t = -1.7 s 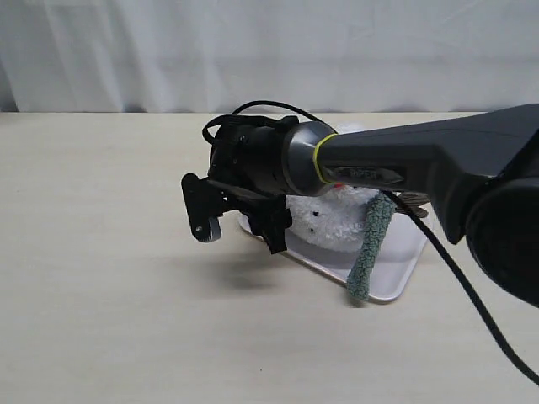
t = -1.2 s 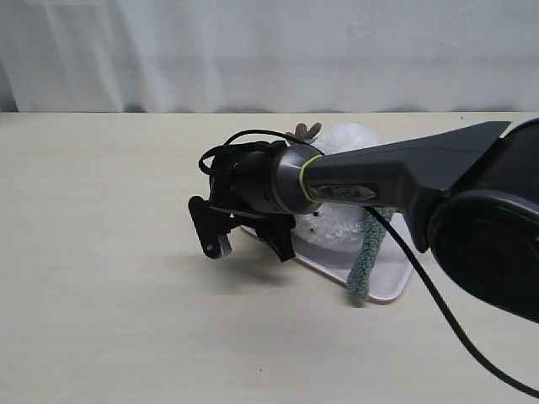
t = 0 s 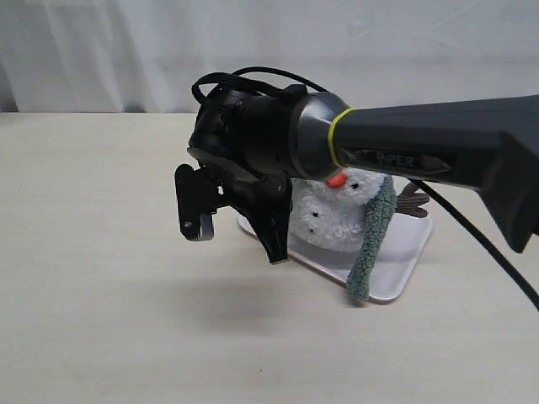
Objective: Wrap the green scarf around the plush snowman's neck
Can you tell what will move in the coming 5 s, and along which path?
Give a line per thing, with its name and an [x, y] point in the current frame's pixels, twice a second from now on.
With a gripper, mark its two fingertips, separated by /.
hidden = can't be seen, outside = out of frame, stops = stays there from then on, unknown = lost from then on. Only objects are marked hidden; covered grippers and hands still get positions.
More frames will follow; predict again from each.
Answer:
robot's right gripper: [271, 213]/[270, 210] [284, 254]/[283, 251] [258, 261]/[257, 258] [256, 273]/[253, 255] [260, 283]/[256, 243] [253, 193]/[255, 190] [298, 158]/[300, 156] [305, 174]/[307, 172] [303, 141]/[305, 139] [359, 147]/[368, 143] [371, 246]/[411, 236]

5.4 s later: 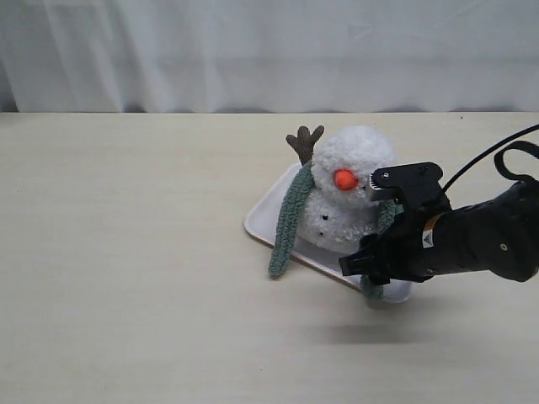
green scarf: [340, 229] [340, 230] [335, 229] [330, 228] [323, 225] [319, 225] [326, 228] [333, 230] stops
robot's right gripper: [354, 264]/[391, 255] [371, 269]/[374, 268] [372, 264]/[375, 264] [342, 263]/[345, 262] [315, 258]/[319, 256] [285, 269]/[316, 265] [271, 313]/[301, 300] [241, 286]/[263, 273] [262, 233]/[265, 230] [354, 200]/[358, 197] outside

